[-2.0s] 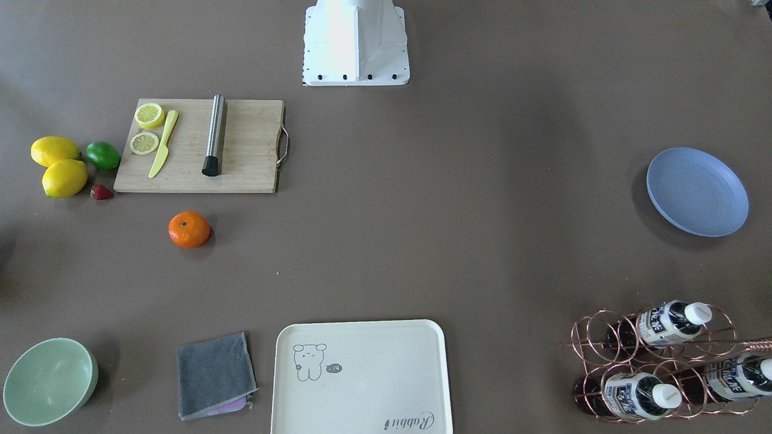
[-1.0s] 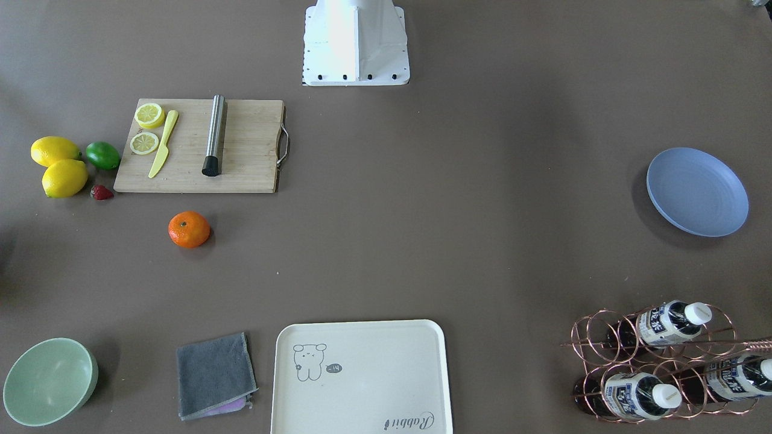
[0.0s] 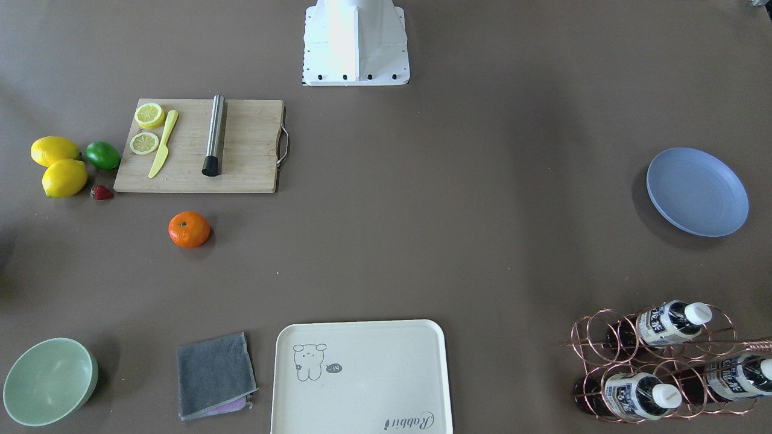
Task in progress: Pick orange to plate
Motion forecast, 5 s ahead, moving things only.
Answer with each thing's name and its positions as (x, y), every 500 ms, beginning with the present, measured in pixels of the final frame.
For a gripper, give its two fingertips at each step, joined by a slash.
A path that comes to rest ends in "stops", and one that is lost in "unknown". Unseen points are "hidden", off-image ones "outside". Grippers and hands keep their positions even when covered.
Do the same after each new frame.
robot's left gripper: outside outside outside outside outside outside/(756, 174) outside/(742, 178) (766, 197)/(736, 185) (752, 200)/(731, 191) (741, 198)/(732, 194) (732, 192)/(731, 191)
robot's right gripper: outside outside outside outside (32, 218)/outside (41, 216)/outside stops

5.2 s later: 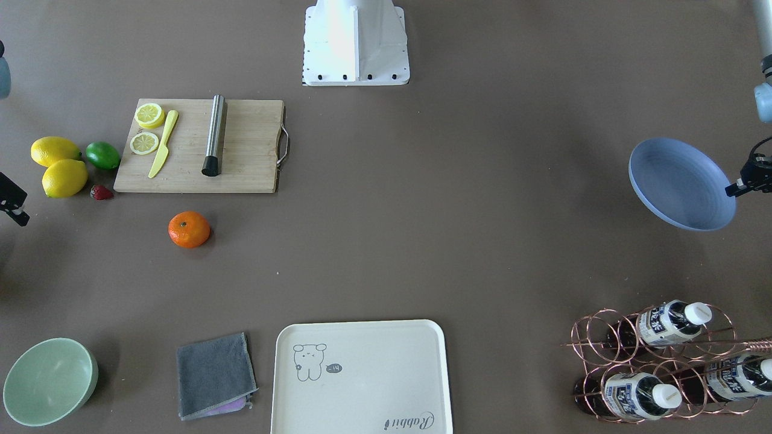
blue plate: (683, 184) (590, 192) (498, 199) (405, 206) (387, 202) (369, 198) (356, 197) stops
robot's left gripper: (730, 193)/(729, 192) (683, 197)/(682, 196) (562, 206)/(561, 205) (465, 206)/(463, 206) (420, 195)/(419, 195) (413, 195)/(412, 195) (422, 200)/(404, 196) (503, 207)/(463, 197) (659, 211)/(616, 198) (763, 203)/(718, 188) (769, 199)/(724, 184)
robot's right gripper: (38, 220)/outside (39, 222)/outside (42, 222)/outside (43, 221)/outside (47, 221)/outside (50, 221)/(2, 228) (77, 226)/(31, 232) (182, 233)/(141, 236) (223, 224)/(181, 225) (220, 222)/(176, 226) (213, 226)/(169, 230)

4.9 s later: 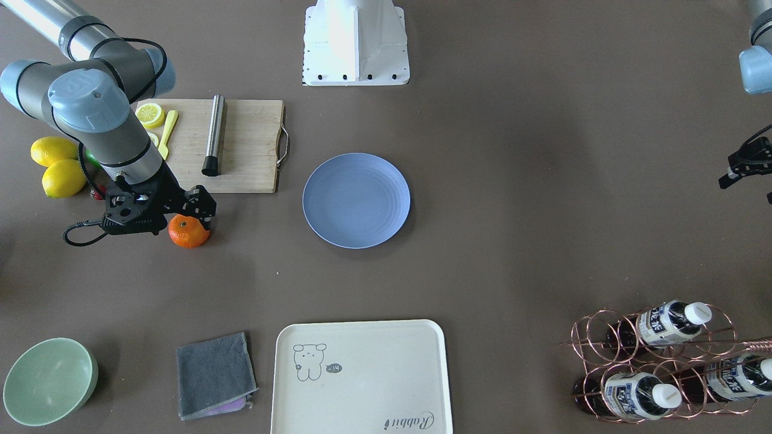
orange: (189, 229) (189, 229) (193, 227) (203, 222) (281, 186) (321, 179) (339, 188) (357, 198) stops
robot's right gripper: (212, 226)/(168, 230) (218, 223)/(174, 227) (218, 225)/(181, 229) (226, 218)/(192, 221) (298, 185)/(262, 183) (371, 164)/(337, 162) (382, 190)/(350, 187) (378, 198)/(346, 195) (375, 199)/(344, 196) (378, 199)/(341, 196) (336, 219)/(290, 218)

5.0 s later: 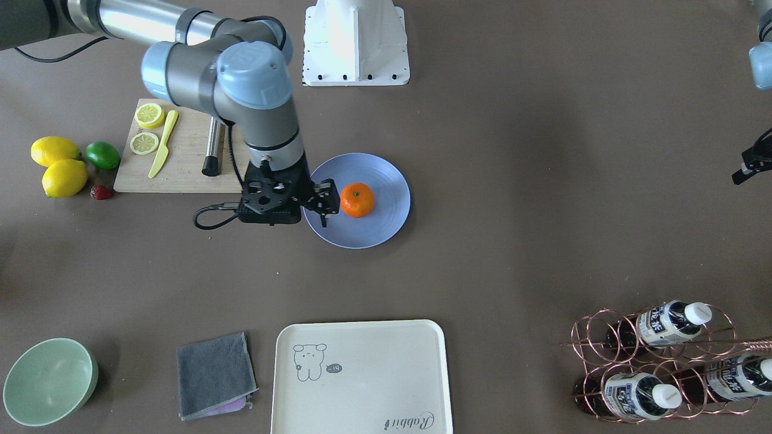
robot's left gripper: outside/(737, 181) outside outside outside outside outside stops
robot's right gripper: (324, 222)/(277, 220) (162, 230)/(108, 235) (10, 220)/outside outside outside outside stops

